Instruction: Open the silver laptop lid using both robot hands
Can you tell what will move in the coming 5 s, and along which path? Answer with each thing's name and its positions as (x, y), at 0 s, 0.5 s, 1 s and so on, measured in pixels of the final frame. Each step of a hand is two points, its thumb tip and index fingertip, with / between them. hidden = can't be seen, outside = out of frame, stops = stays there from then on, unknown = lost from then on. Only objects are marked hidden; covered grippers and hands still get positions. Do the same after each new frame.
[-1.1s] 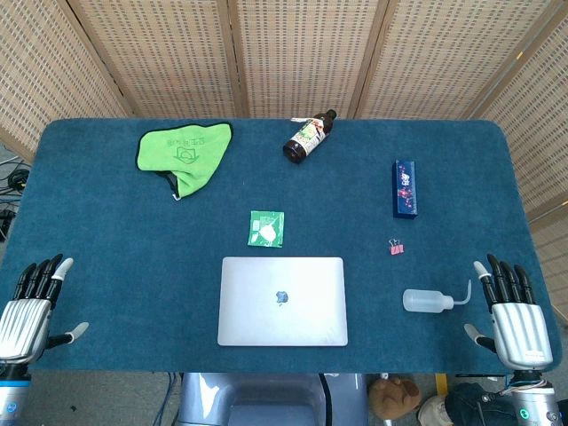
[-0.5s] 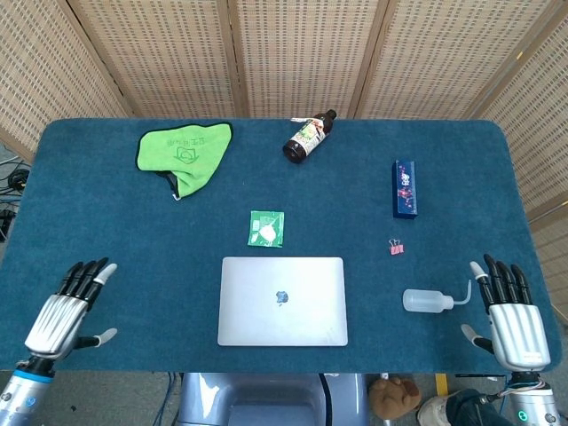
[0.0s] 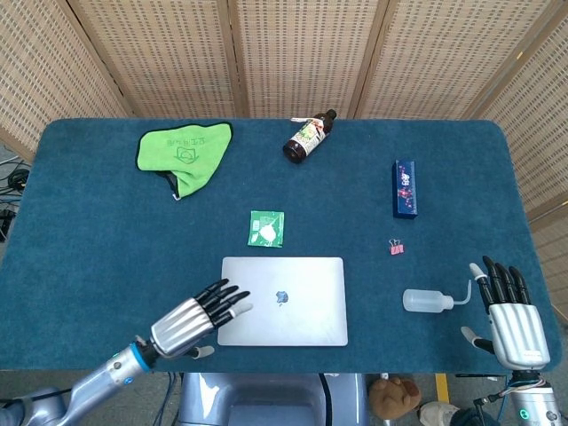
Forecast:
silver laptop: (282, 302) (282, 302) (282, 302) (282, 302) (282, 302) (287, 291) (288, 280) (286, 271) (285, 268) stops
small green packet: (266, 229) (266, 229) (266, 229) (266, 229) (266, 229) (266, 229) (265, 223) (267, 215) (267, 212) stops
left robot hand: (212, 350)/(250, 305) (248, 351)/(295, 320) (272, 351)/(319, 325) (279, 352)/(327, 325) (282, 350)/(328, 317) (289, 340)/(327, 314) (291, 325)/(327, 297) (289, 310)/(321, 281) (288, 303)/(320, 272) (287, 298)/(319, 266) (285, 296)/(317, 264)
right robot hand: (463, 328)/(472, 264) (465, 327)/(475, 263) (466, 325)/(477, 261) (467, 324)/(478, 260) (469, 324)/(480, 259) (468, 323)/(480, 259) (467, 328)/(476, 263) (440, 334)/(431, 293) (401, 330)/(379, 313) (371, 327)/(348, 305) (363, 328)/(338, 304)

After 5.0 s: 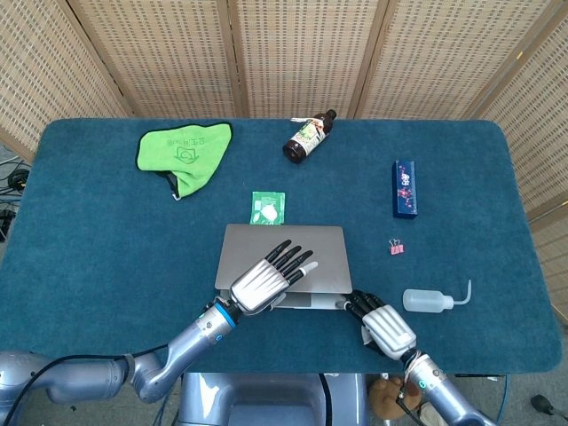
silver laptop: (283, 266) (283, 265) (282, 263) (282, 262) (282, 262) (282, 260) (282, 253) (283, 245) stops
left robot hand: (285, 296)/(317, 264) (284, 293)/(315, 260) (280, 286)/(310, 251) (271, 271)/(299, 233) (261, 251)/(286, 210) (255, 233)/(280, 192) (244, 209)/(263, 164) (233, 191)/(248, 146) (227, 183)/(240, 138) (222, 182)/(234, 136) (175, 187)/(181, 136)
right robot hand: (363, 328)/(338, 304) (357, 330)/(333, 307) (356, 331)/(333, 308) (356, 331)/(334, 310) (354, 329)/(335, 312) (353, 328)/(335, 312) (353, 328)/(335, 312) (355, 328)/(336, 312) (359, 326)/(341, 312) (365, 319)/(347, 304) (392, 299)/(373, 280)

